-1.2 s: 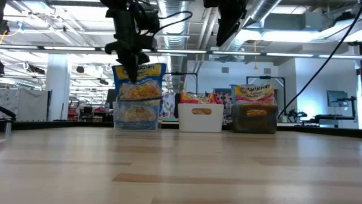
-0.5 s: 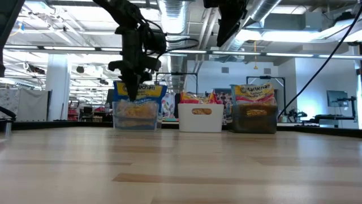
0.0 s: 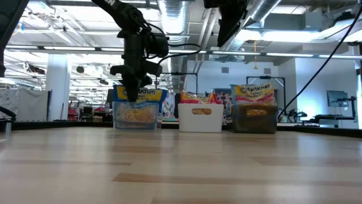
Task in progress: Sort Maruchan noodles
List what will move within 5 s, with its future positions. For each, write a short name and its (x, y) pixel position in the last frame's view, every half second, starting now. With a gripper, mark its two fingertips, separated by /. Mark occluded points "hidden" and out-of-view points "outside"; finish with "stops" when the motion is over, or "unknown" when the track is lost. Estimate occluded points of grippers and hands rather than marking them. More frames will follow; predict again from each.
robot's left gripper: (135, 105)/(133, 105) (139, 100)/(136, 100) (144, 70)/(143, 65) (130, 28)/(127, 18) (108, 39)/(103, 28) (101, 67)/(99, 60) (99, 83)/(97, 76) (98, 84)/(97, 77) (98, 85)/(98, 80) (99, 71)/(98, 67) (99, 71)/(98, 67)
robot's right gripper: (219, 42)/(220, 47) (220, 42)/(220, 47) (227, 36)/(225, 41) (242, 24)/(239, 30) (248, 42)/(245, 48) (249, 64)/(245, 70) (254, 79)/(250, 84) (267, 89)/(263, 94) (271, 74)/(267, 80) (274, 59)/(273, 65) (275, 61)/(276, 68)

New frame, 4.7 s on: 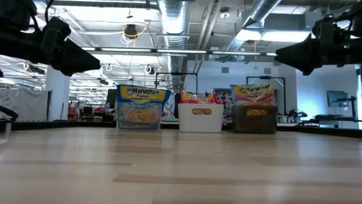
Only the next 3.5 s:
robot's right gripper: (276, 52)/(275, 58) (275, 65)/(276, 71) stops

